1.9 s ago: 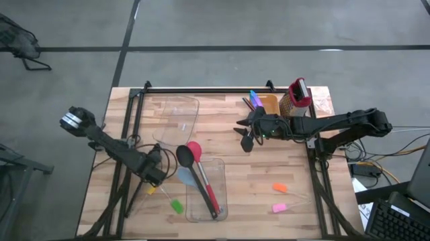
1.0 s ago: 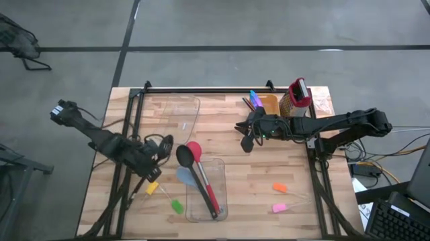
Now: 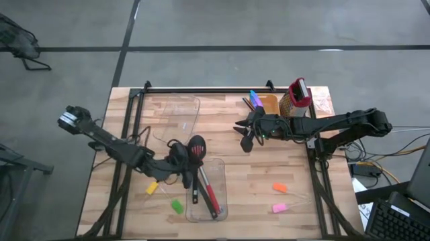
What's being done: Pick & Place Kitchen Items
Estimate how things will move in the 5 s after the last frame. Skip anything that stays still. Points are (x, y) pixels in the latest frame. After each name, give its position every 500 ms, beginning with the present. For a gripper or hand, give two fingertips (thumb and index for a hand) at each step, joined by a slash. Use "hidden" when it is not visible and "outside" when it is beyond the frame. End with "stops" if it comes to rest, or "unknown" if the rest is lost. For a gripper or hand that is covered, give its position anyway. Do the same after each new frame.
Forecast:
black slotted spoon: (196, 167) (200, 179) (200, 179) (207, 179) (213, 179) stops
green silicone spatula: (171, 199) (171, 199) (171, 199) (171, 199) (171, 199) (171, 199) (171, 200) (172, 202) (172, 203) (168, 199) (162, 175)
robot's left gripper: (201, 161)/(202, 162) (205, 169)/(206, 172) (200, 180)/(202, 185) (194, 185)/(195, 190) (174, 192)/(173, 199) (170, 199)/(169, 205) (175, 198)/(172, 208) (178, 201)/(175, 212) (179, 201)/(176, 209) (174, 204)/(174, 206) (170, 197)/(169, 198)

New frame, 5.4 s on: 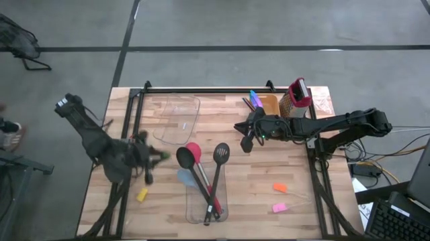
green silicone spatula: (157, 156) (155, 118) (166, 107) (174, 119) (180, 129) stops
robot's left gripper: (170, 154)/(170, 156) (161, 110)/(163, 112) (172, 100)/(174, 101) (178, 109)/(179, 110) (175, 113)/(179, 115) (165, 124)/(169, 130) (155, 157)/(159, 163) (143, 181)/(149, 187) (140, 191)/(146, 197) stops

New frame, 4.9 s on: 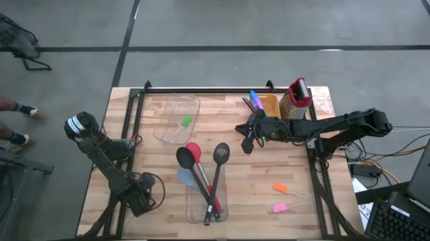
yellow silicone brush: hidden hidden (148, 178) (150, 145) (158, 120) (167, 110) hidden (179, 133) stops
robot's left gripper: (141, 192)/(145, 197) (145, 192)/(146, 193) (154, 176)/(155, 177) (161, 136)/(162, 137) (166, 105)/(167, 106) (176, 102)/(177, 103) (179, 109)/(181, 110) (177, 105)/(182, 110) (179, 107)/(182, 114) (181, 122)/(181, 130) (182, 127)/(182, 135)
robot's right gripper: (235, 129)/(236, 128) (235, 129)/(236, 128) (234, 129)/(236, 127) (235, 129)/(235, 127) (234, 128)/(235, 127) (233, 128)/(234, 126) (233, 128)/(235, 126) (235, 132)/(235, 131) (236, 155)/(236, 152) (247, 167)/(248, 161) (259, 174)/(261, 167)

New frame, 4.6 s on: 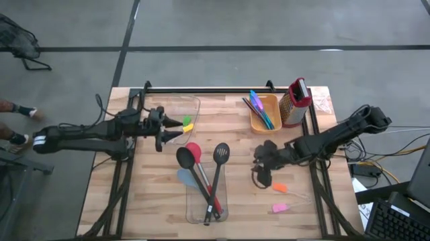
orange silicone spatula: (288, 191) (288, 191) (288, 191) (288, 191) (288, 191) (289, 193) (286, 191) (284, 189) (284, 187) (274, 179) (262, 168)
robot's left gripper: (182, 123)/(182, 131) (182, 128)/(182, 136) (183, 130)/(182, 138) stops
robot's right gripper: (251, 169)/(252, 163) (261, 174)/(263, 168) (269, 182)/(272, 175) (280, 188)/(281, 184) (284, 189)/(285, 186) (286, 193)/(287, 191) (281, 194)/(284, 191) (277, 190)/(282, 184) (276, 188)/(280, 181) (277, 184)/(277, 183) (262, 173)/(262, 172)

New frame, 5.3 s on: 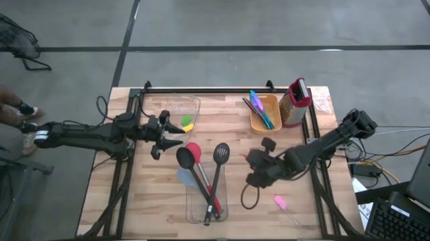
orange silicone spatula: (255, 162) (237, 146) (232, 142) (230, 141) (221, 136) (202, 123) (183, 110) hidden hidden (179, 130) (179, 130)
robot's left gripper: (184, 131)/(182, 141) (196, 129)/(194, 139) (209, 129)/(207, 139) (223, 132)/(220, 142) (223, 136)/(223, 137) (216, 133)/(216, 133) (194, 106)/(194, 106) (182, 104)/(182, 105) (182, 113)/(182, 114) (182, 111)/(185, 115) (186, 103)/(189, 110)
robot's right gripper: (248, 160)/(248, 159) (228, 143)/(228, 142) (222, 138)/(223, 137) (222, 138)/(222, 136) (221, 137)/(222, 136) (221, 139)/(223, 135) (226, 142)/(230, 132) (228, 147)/(233, 136) (234, 152)/(238, 143) (244, 171)/(247, 162) (260, 189)/(265, 182)

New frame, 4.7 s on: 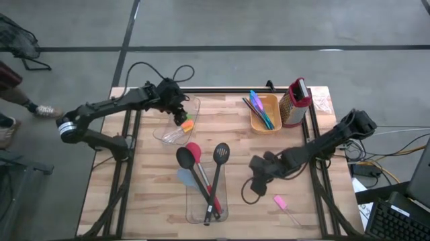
pink silicone spatula: (286, 210) (286, 210) (286, 210) (286, 210) hidden hidden (252, 157) (246, 150) (245, 149) (241, 146) (225, 131)
passer-by's hand: outside outside (53, 21)/(50, 28) (112, 44)/(107, 49) outside outside outside outside outside outside outside
robot's left gripper: (182, 106)/(186, 113) (189, 107)/(190, 115) (192, 123)/(191, 132) (193, 124)/(191, 134) (193, 126)/(191, 136) (198, 135)/(194, 146) (212, 145)/(208, 157) (228, 147)/(225, 158) (232, 138)/(232, 150) (231, 144)/(231, 145) (224, 140)/(224, 141)
robot's right gripper: (251, 180)/(255, 172) (265, 196)/(270, 189) (274, 205)/(280, 198) (277, 206)/(282, 201) (279, 200)/(279, 200) (256, 176)/(256, 175) (244, 149)/(244, 149) (238, 144)/(238, 144) (236, 144)/(236, 144) (236, 145)/(236, 144) (233, 151)/(237, 143)

